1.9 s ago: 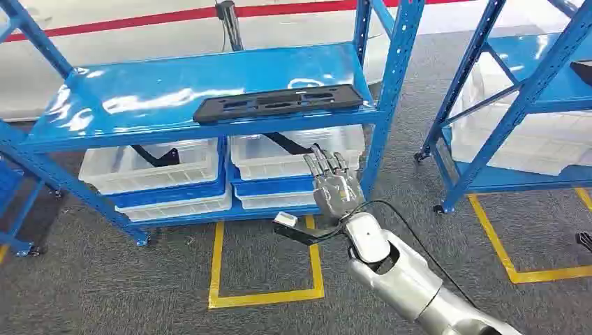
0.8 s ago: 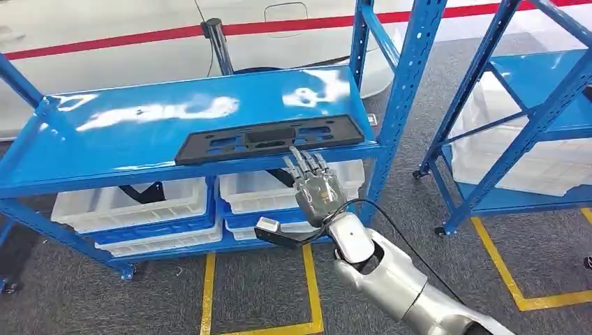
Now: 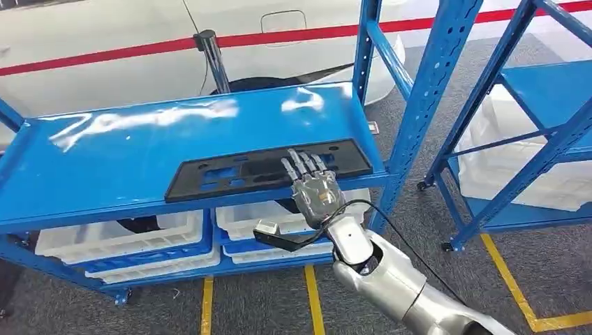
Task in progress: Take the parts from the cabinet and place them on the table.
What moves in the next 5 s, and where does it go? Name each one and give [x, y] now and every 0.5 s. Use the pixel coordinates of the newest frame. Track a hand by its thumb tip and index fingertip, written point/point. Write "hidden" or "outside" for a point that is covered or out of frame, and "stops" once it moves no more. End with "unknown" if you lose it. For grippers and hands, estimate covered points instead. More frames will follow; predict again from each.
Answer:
black plastic license plate holder: [269, 170] [278, 189] [280, 200] [277, 207] [278, 211] [278, 211] [276, 201] [266, 187] [265, 189] [266, 193] [266, 198]
right robot hand: [293, 191]/[283, 160] [299, 199]/[288, 168] [305, 205]/[298, 178] [312, 211]/[310, 188] [316, 215]/[317, 194] [316, 214]/[317, 194] [313, 205]/[313, 186] [307, 192]/[305, 172] [308, 194]/[306, 174] [308, 197]/[307, 177] [308, 201]/[307, 180]

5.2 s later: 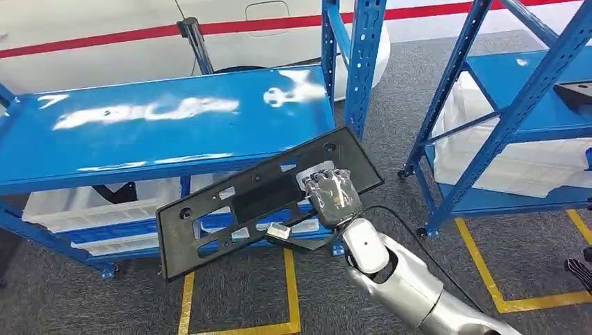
black plastic license plate holder: [266, 201] [268, 202] [272, 201] [274, 207] [275, 207] [277, 212] [277, 219] [280, 215] [281, 212] [278, 215] [279, 219]
right robot hand: [308, 203]/[306, 181] [310, 204]/[307, 183] [313, 203]/[311, 182] [314, 207]/[313, 187] [315, 208]/[312, 188] [315, 213]/[312, 193] [314, 218]/[310, 198] [317, 216]/[314, 195] [318, 213]/[315, 193] [315, 217]/[312, 197] [316, 221]/[312, 201]

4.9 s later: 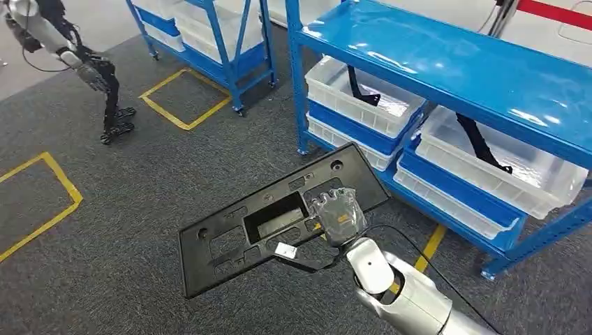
black plastic license plate holder: [279, 218] [276, 220] [279, 219] [272, 217] [272, 215] [270, 216] [270, 219] [264, 221] stops
right robot hand: [316, 221]/[313, 202] [313, 219]/[309, 199] [314, 219]/[311, 199] [308, 216]/[304, 196] [309, 214]/[305, 194] [306, 214]/[302, 194] [306, 218]/[302, 199] stops

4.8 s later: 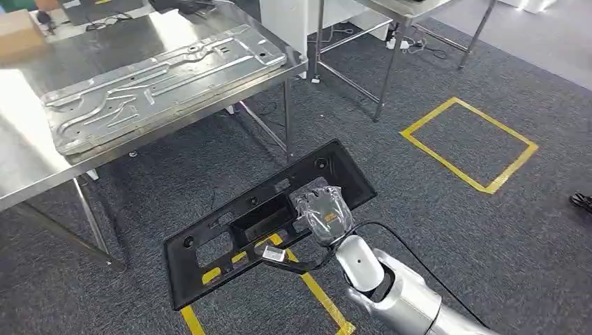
black plastic license plate holder: [266, 222] [264, 220] [263, 220] [263, 222] [264, 222] [287, 185] [309, 170] [331, 172] [346, 169] [354, 159] [357, 151]
right robot hand: [303, 219]/[300, 199] [301, 218]/[297, 197] [300, 218]/[297, 197] [301, 219]/[299, 199] [302, 219]/[299, 199] [326, 190]/[324, 170] [347, 179]/[345, 160] [365, 183]/[364, 165] [379, 183]/[377, 166] [390, 175]/[388, 157] [397, 170]/[395, 152]

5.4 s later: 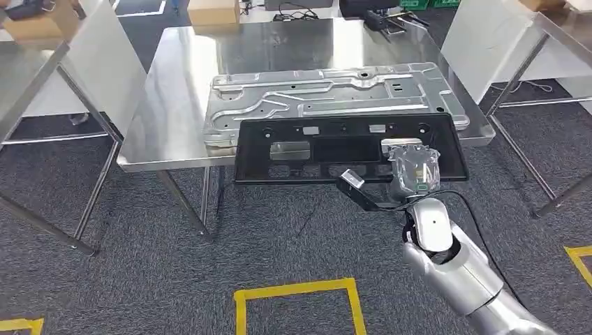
black plastic license plate holder: [351, 149] [355, 152] [350, 150] [345, 153] [349, 158] [358, 166] [367, 174] [369, 172] [365, 168] [359, 165] [356, 164]
right robot hand: [392, 169]/[391, 152] [395, 171]/[393, 153] [391, 170]/[389, 151] [388, 172]/[385, 153] [390, 176]/[387, 158] [396, 183]/[394, 165] [401, 190]/[401, 172] [405, 188]/[405, 171] [403, 185]/[404, 168] [401, 182]/[401, 165] [399, 182]/[400, 164]

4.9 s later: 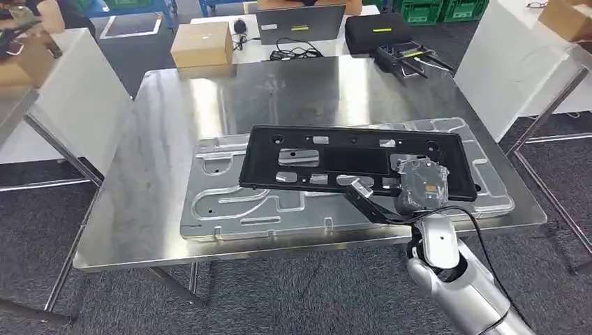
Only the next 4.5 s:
black plastic license plate holder: [357, 163] [353, 167] [358, 166] [353, 167] [353, 167] [352, 170] [349, 175] [344, 180] [344, 167] [341, 160]
right robot hand: [400, 181]/[401, 164] [396, 184]/[397, 167] [400, 184]/[401, 167] [394, 186]/[395, 168] [395, 187]/[395, 169] [393, 189]/[393, 171] [387, 190]/[390, 164] [376, 191]/[386, 152] [367, 183]/[384, 146] [365, 174]/[385, 143]

